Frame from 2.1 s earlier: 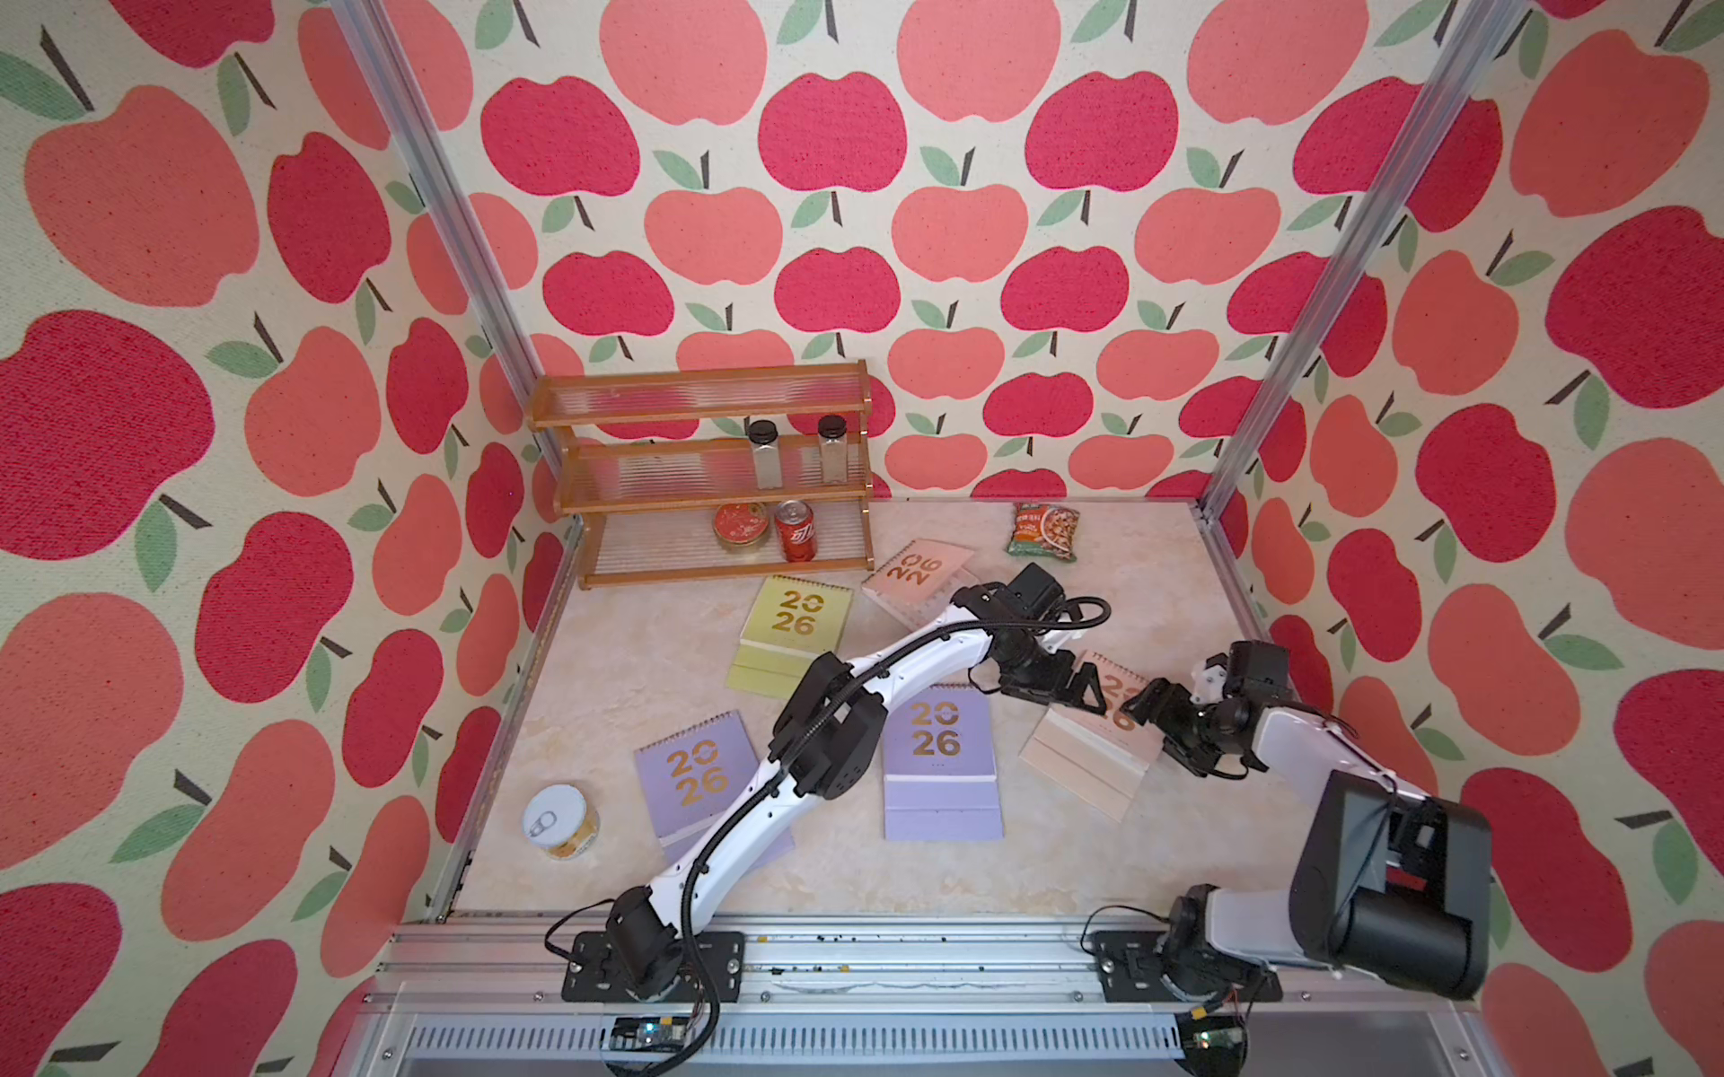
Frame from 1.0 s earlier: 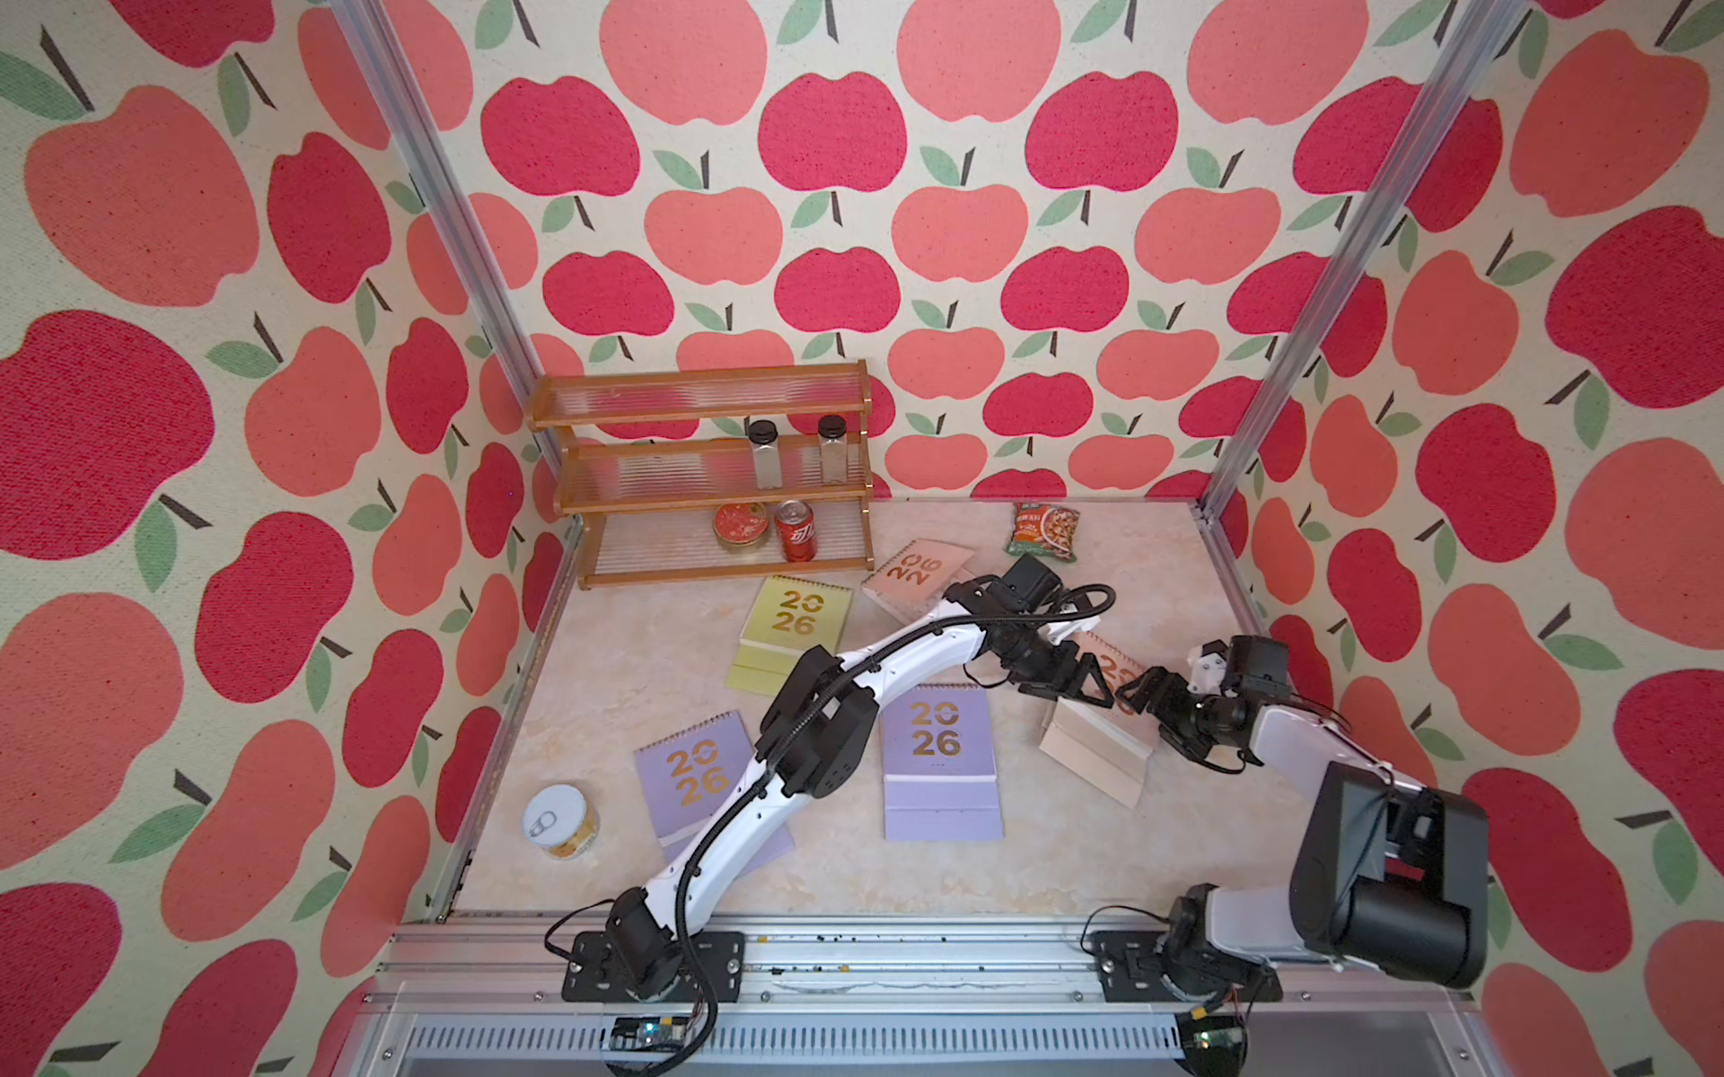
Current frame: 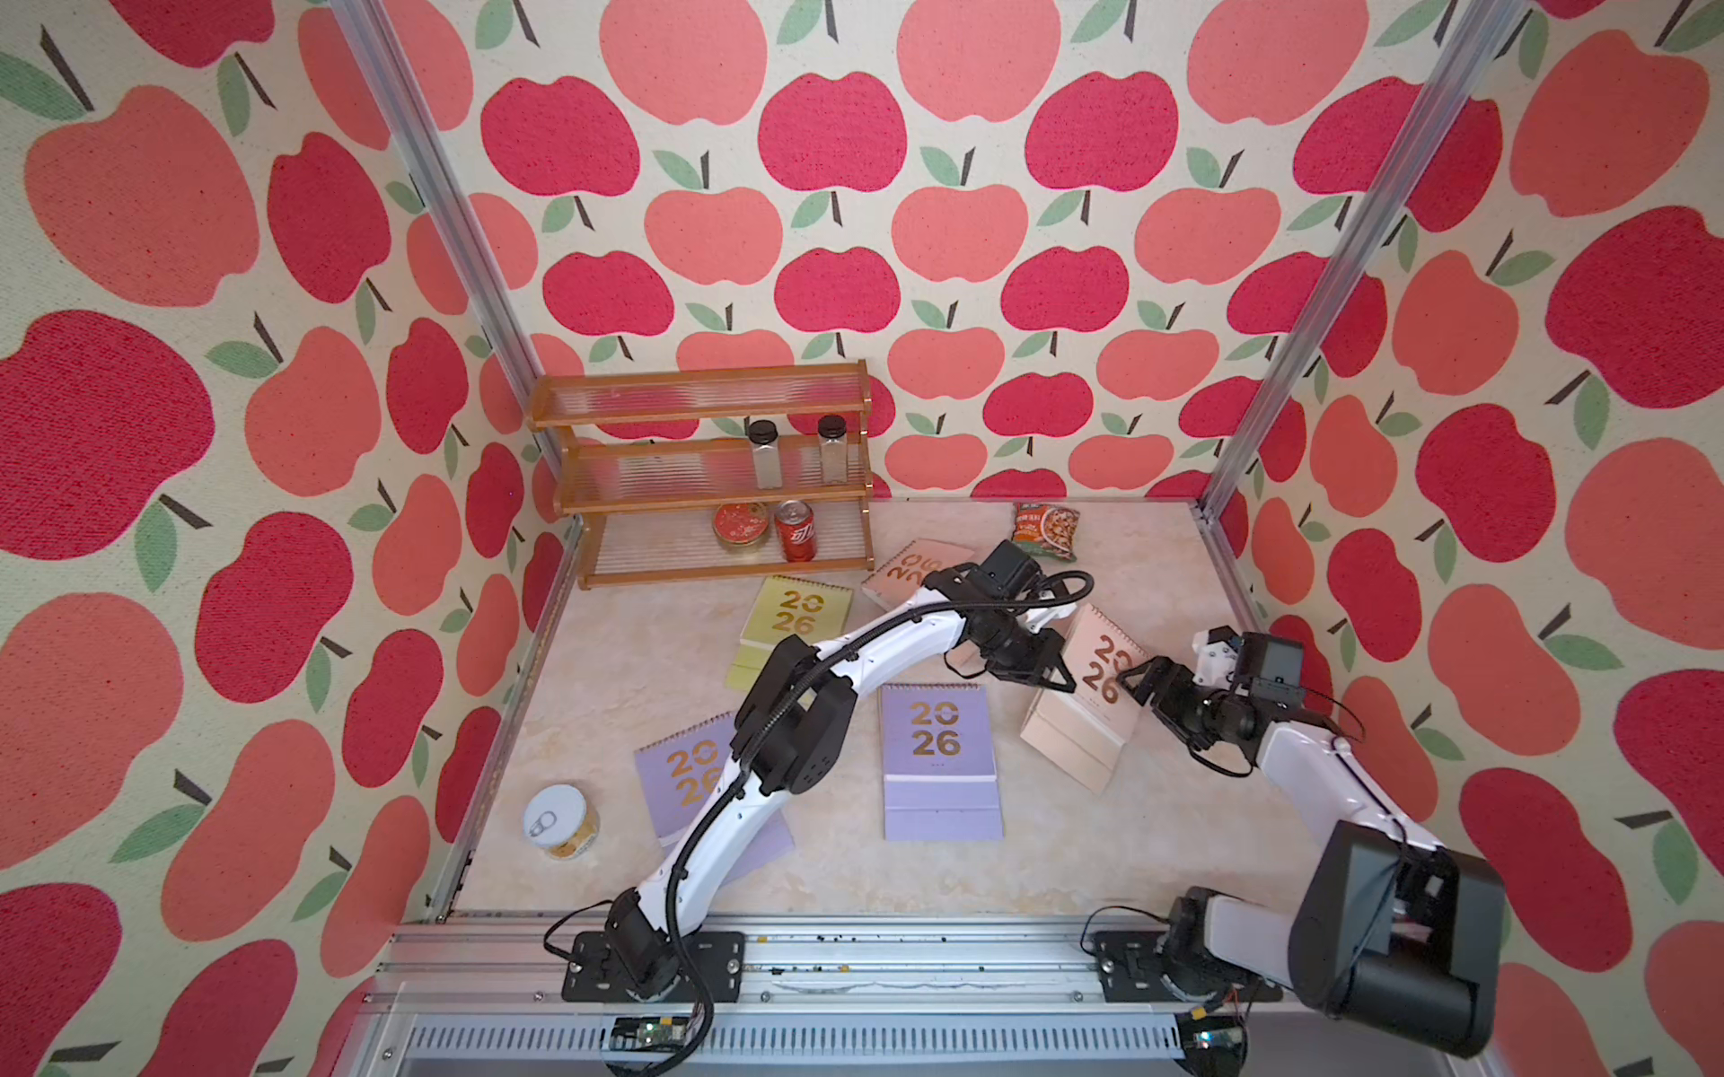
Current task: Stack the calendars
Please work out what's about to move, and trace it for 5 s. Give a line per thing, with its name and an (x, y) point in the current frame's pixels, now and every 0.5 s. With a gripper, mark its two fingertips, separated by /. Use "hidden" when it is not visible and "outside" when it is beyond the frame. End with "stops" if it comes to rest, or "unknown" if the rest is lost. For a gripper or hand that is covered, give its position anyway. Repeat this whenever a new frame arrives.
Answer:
pink 2026 desk calendar: (1088, 692) (997, 611) (951, 607) (950, 615) (947, 630) (954, 685) (949, 722) (945, 744) stops
robot's left gripper: (1067, 685)/(1070, 686) (968, 616)/(971, 616) (917, 619)/(919, 619) (915, 625)/(917, 626) (896, 630)/(909, 633) (824, 600)/(875, 609) stops
robot's right gripper: (1120, 677)/(1154, 708) (1102, 631)/(1124, 651) (1019, 616)/(1027, 620) (977, 610)/(979, 610) (970, 611)/(970, 612) (973, 668)/(975, 669) (961, 722)/(963, 723) (960, 727)/(962, 729) (958, 730)/(960, 732) (958, 732)/(962, 736) (970, 721)/(989, 728)

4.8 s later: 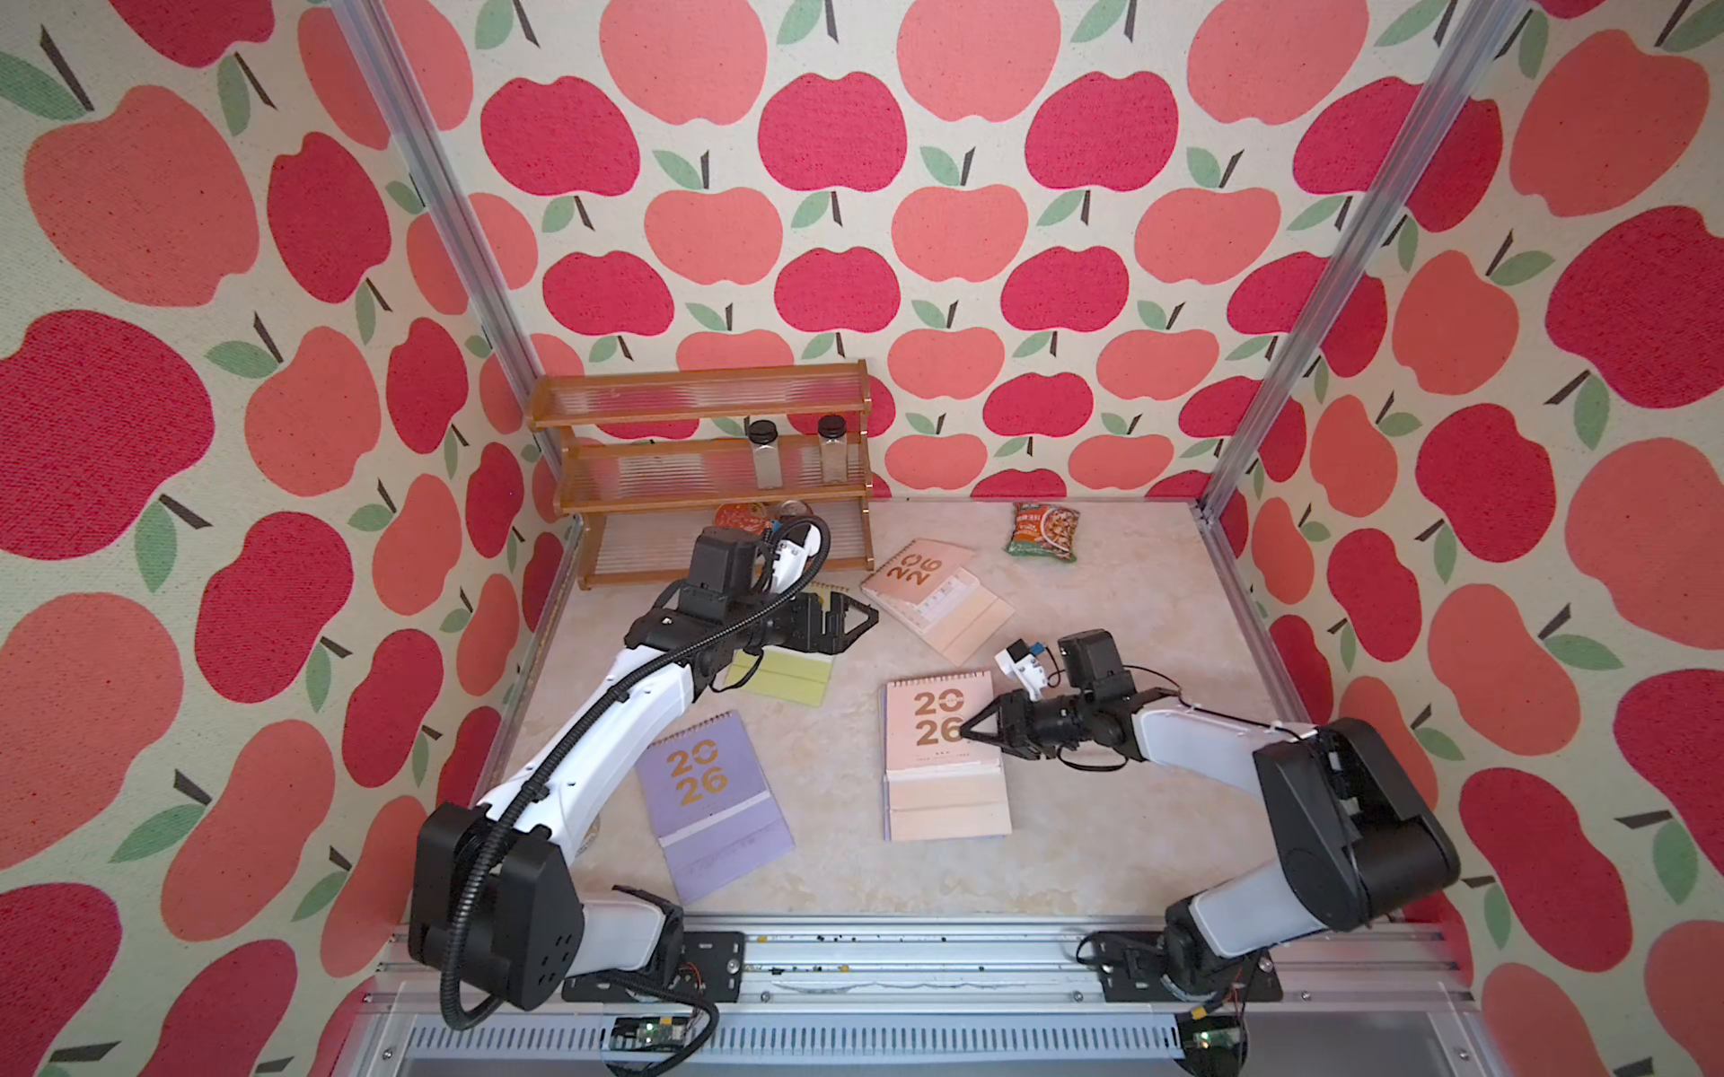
robot's left gripper: (821, 609)/(873, 617) (822, 610)/(874, 618) (822, 610)/(874, 618) (823, 610)/(874, 618) (823, 610)/(874, 618) (823, 610)/(874, 618) (824, 611)/(874, 619) (822, 616)/(874, 621) (844, 590)/(900, 591) (863, 595)/(918, 591) (860, 606)/(914, 597)
robot's right gripper: (962, 731)/(974, 739) (986, 732)/(1012, 739) (972, 751)/(1005, 756) (964, 747)/(1000, 751) (955, 750)/(996, 753) (954, 750)/(996, 754) (952, 751)/(994, 754) (974, 711)/(1027, 717) (997, 602)/(1044, 605) (985, 581)/(1026, 584) (975, 584)/(1012, 588)

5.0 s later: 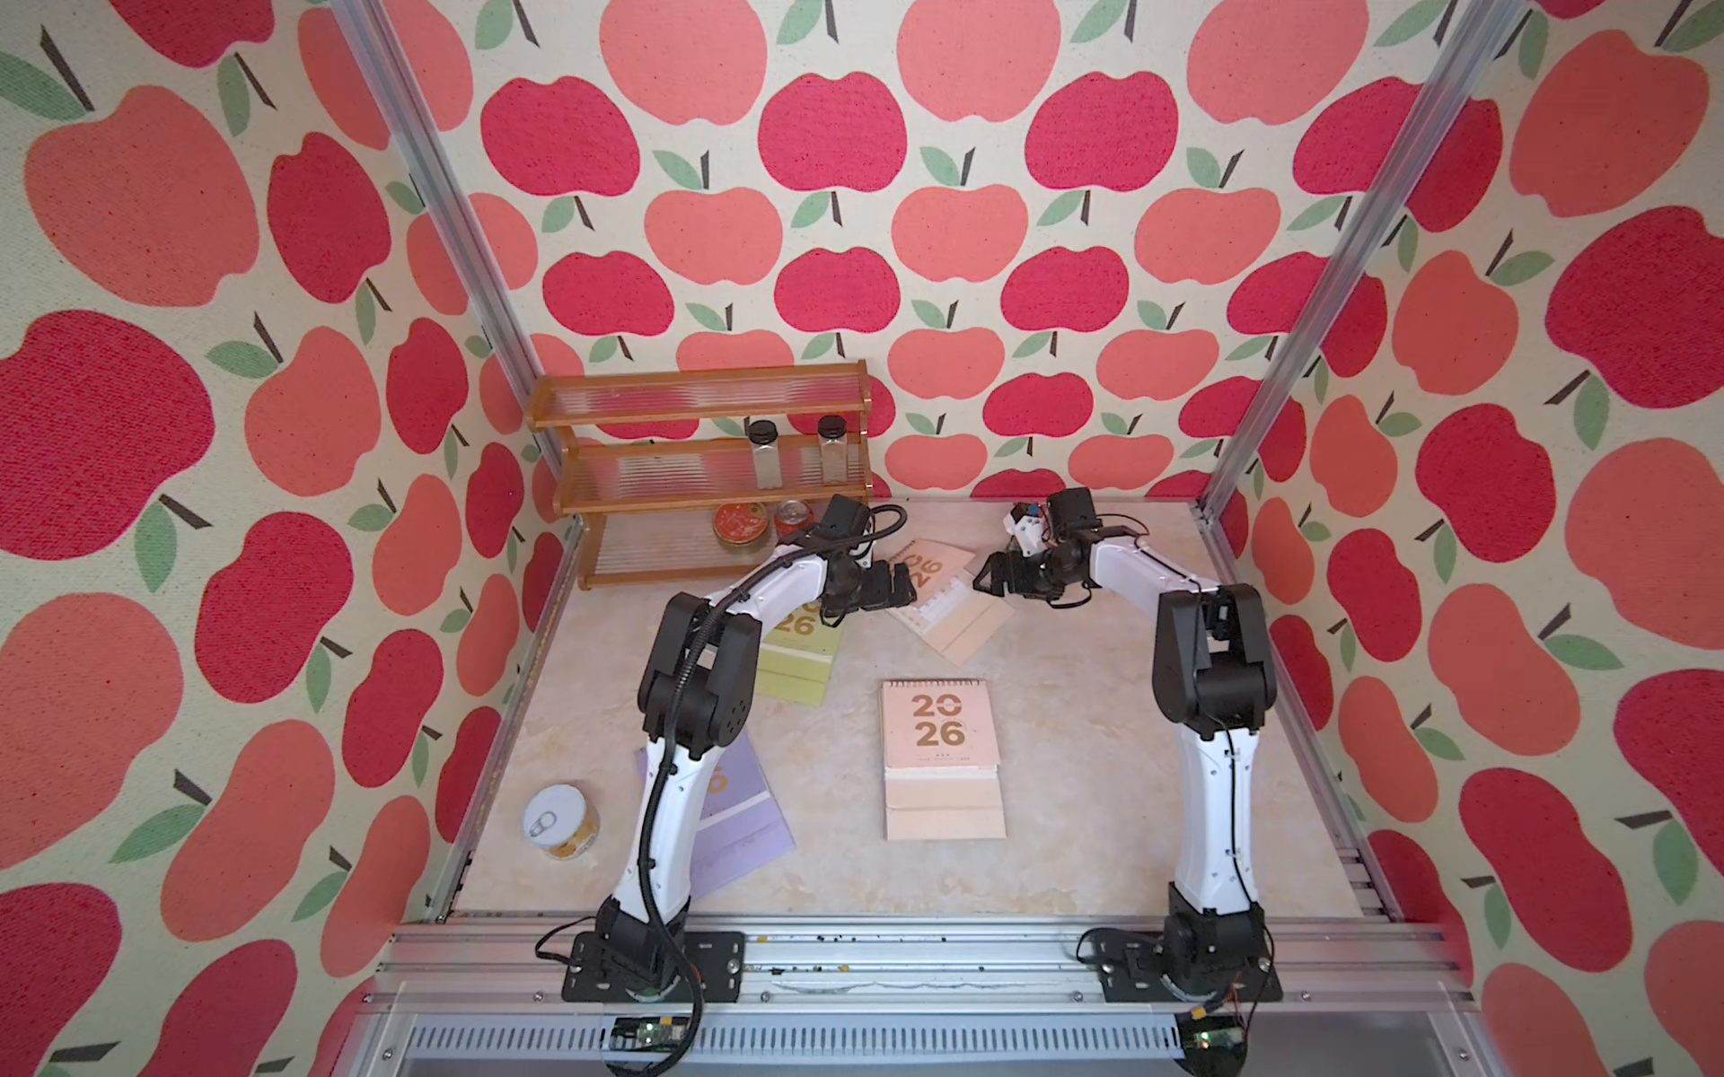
robot's left gripper: (860, 606)/(914, 597) (872, 608)/(924, 596) (907, 613)/(958, 605) (905, 620)/(957, 617) (896, 575)/(948, 571) (893, 600)/(944, 593) (899, 601)/(948, 594) (909, 603)/(953, 595) (910, 607)/(946, 592) (930, 586)/(960, 572) (937, 588)/(945, 584)
robot's right gripper: (975, 584)/(1012, 588) (969, 599)/(1002, 602) (976, 620)/(1009, 625) (994, 616)/(1028, 624) (995, 579)/(1029, 589) (989, 594)/(1020, 605) (975, 598)/(1004, 607) stops

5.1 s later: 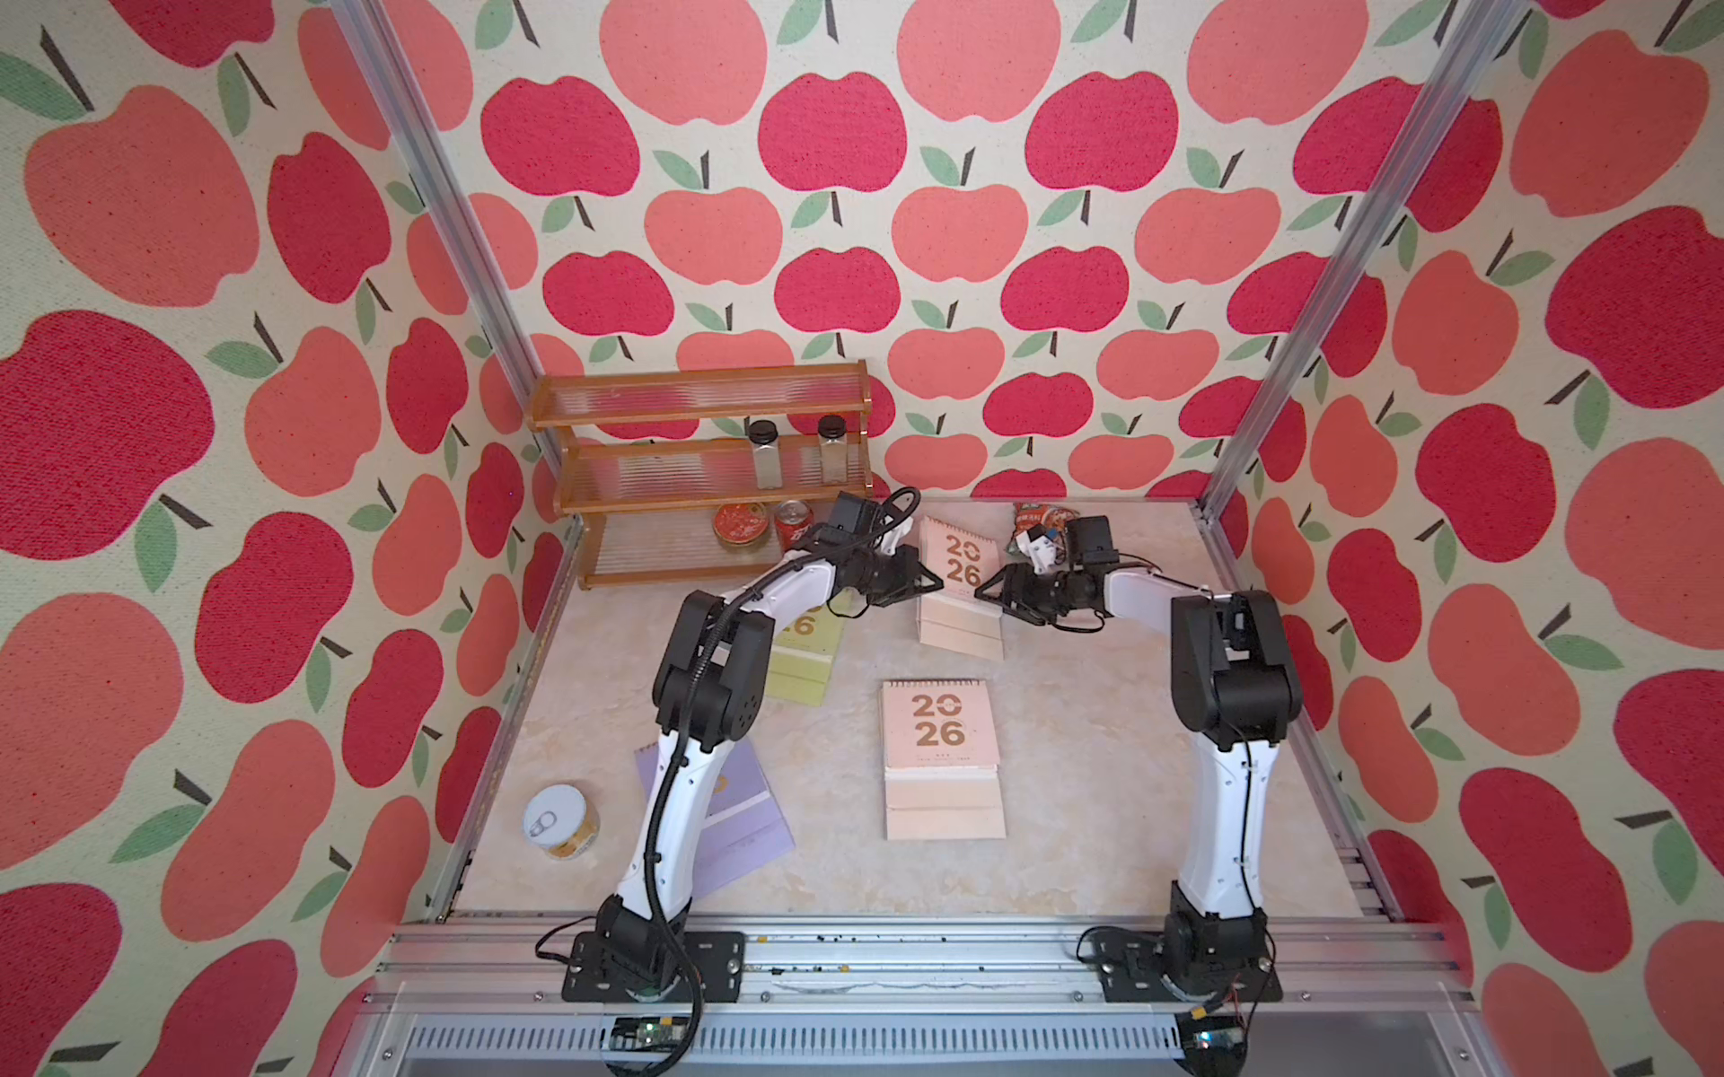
pink 2026 desk calendar: (959, 587) (945, 568) (949, 556) (958, 570) (963, 574) (969, 578) (959, 660) (942, 724) (939, 739) stops
robot's left gripper: (939, 587)/(941, 586) (923, 568)/(926, 567) (922, 558)/(924, 557) (928, 570)/(929, 570) (929, 567)/(930, 567) (921, 571)/(939, 571) (851, 542)/(900, 552) (828, 551)/(884, 561) stops
robot's right gripper: (975, 593)/(995, 605) (999, 576)/(1020, 589) (1005, 562)/(1017, 570) (1003, 550)/(1005, 554) (977, 558)/(977, 559) (979, 563)/(980, 563) (978, 636)/(980, 637) (945, 705)/(947, 707) (944, 719)/(947, 721) stops

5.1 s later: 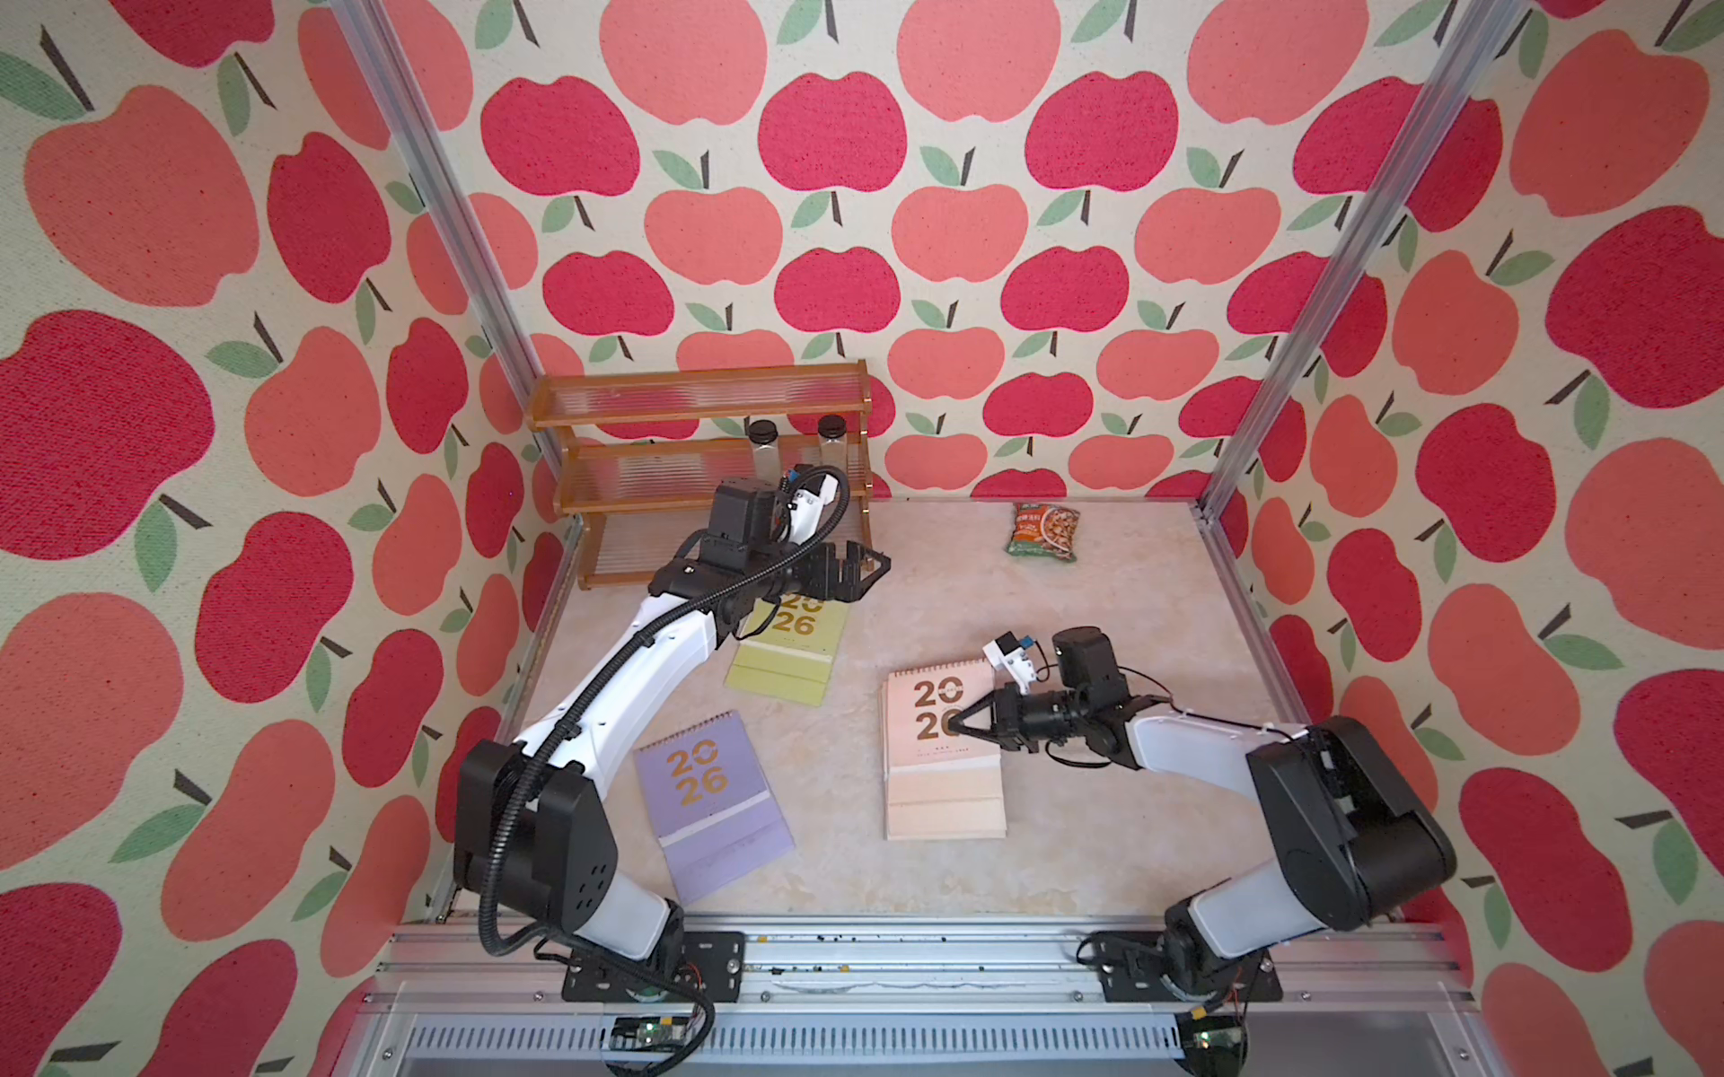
robot's left gripper: (831, 554)/(885, 564) (831, 555)/(885, 564) (834, 558)/(887, 567) (835, 558)/(888, 567) (836, 558)/(888, 568) (835, 560)/(888, 569) (844, 644)/(896, 646) (843, 660)/(896, 661) stops
robot's right gripper: (950, 724)/(953, 727) (955, 731)/(962, 736) (968, 727)/(990, 736) stops

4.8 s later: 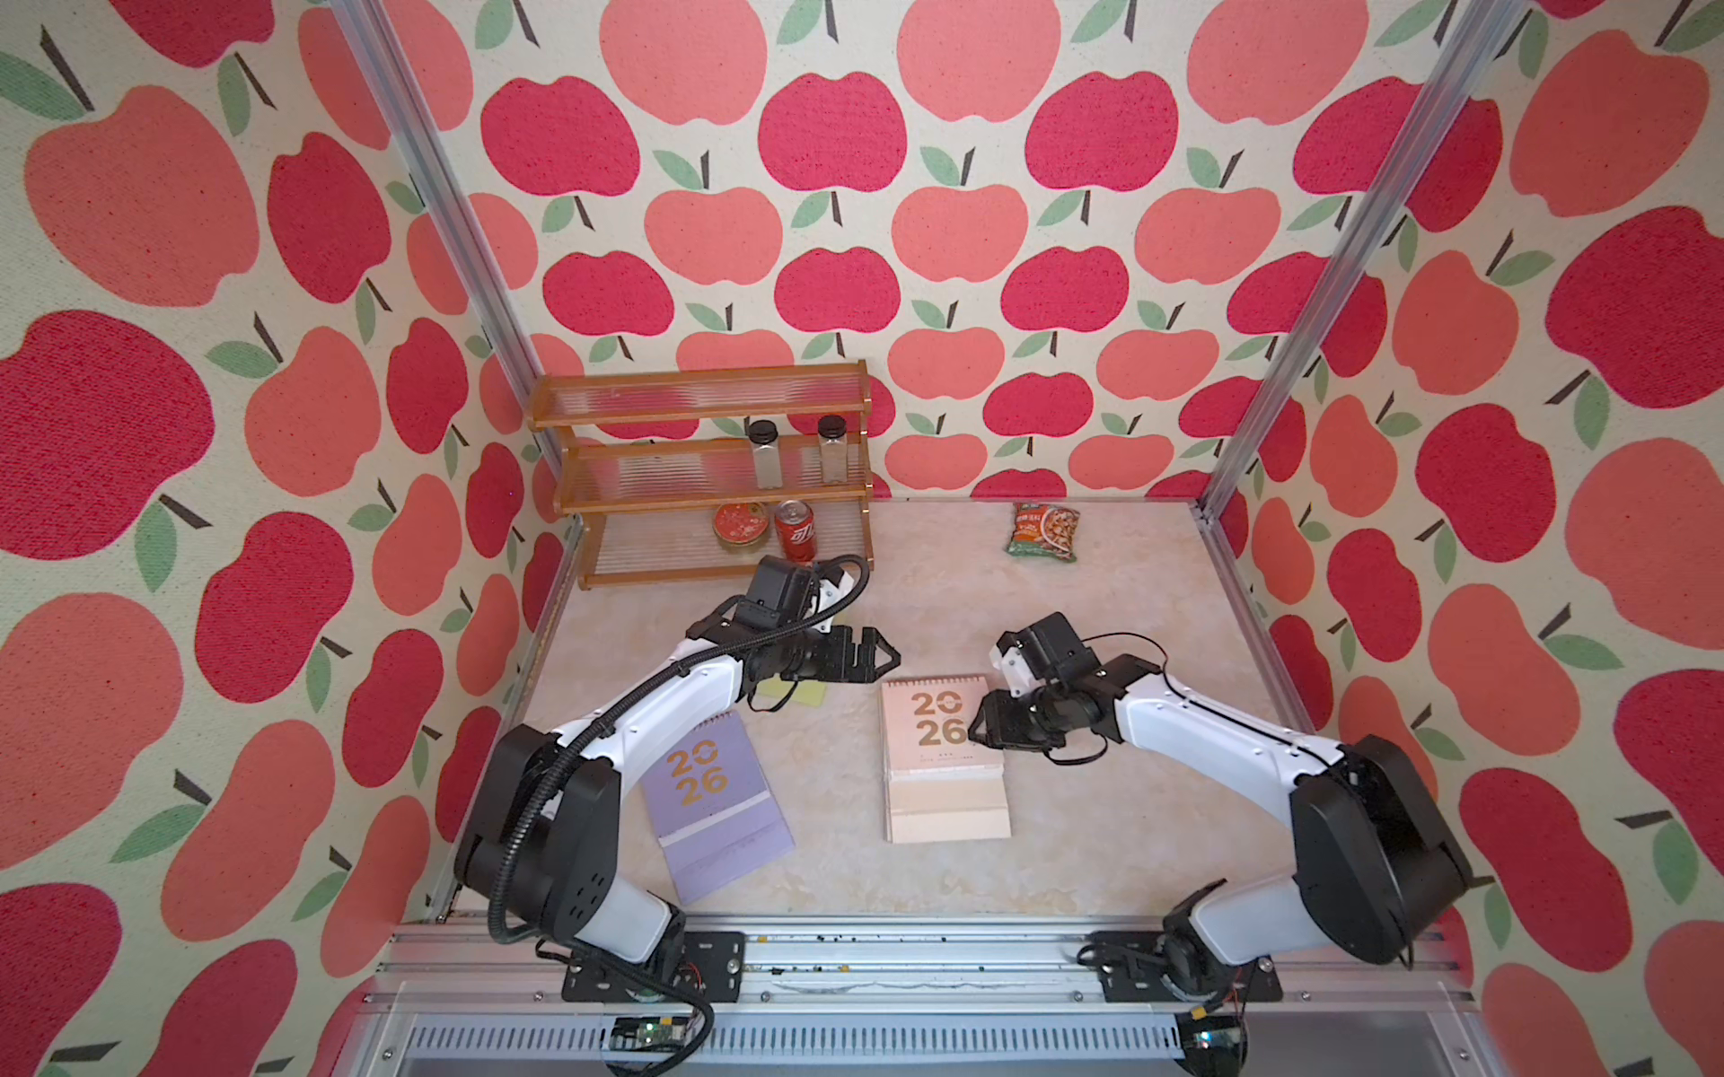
robot's left gripper: (841, 660)/(895, 660) (840, 659)/(893, 659) (837, 658)/(891, 657) (830, 655)/(884, 652) (826, 651)/(880, 648) (841, 714)/(899, 719) (860, 767)/(921, 784) (869, 781)/(931, 801) (881, 781)/(943, 801) (885, 778)/(947, 798) (843, 704)/(907, 716)
robot's right gripper: (970, 735)/(996, 737) (975, 751)/(1003, 754) (973, 756)/(999, 758) (972, 756)/(998, 759) (969, 758)/(999, 760) (980, 732)/(1040, 740) (998, 715)/(1057, 726) (1003, 721)/(1062, 732) (1004, 724)/(1063, 735) (1004, 724)/(1063, 735) (996, 695)/(1054, 703)

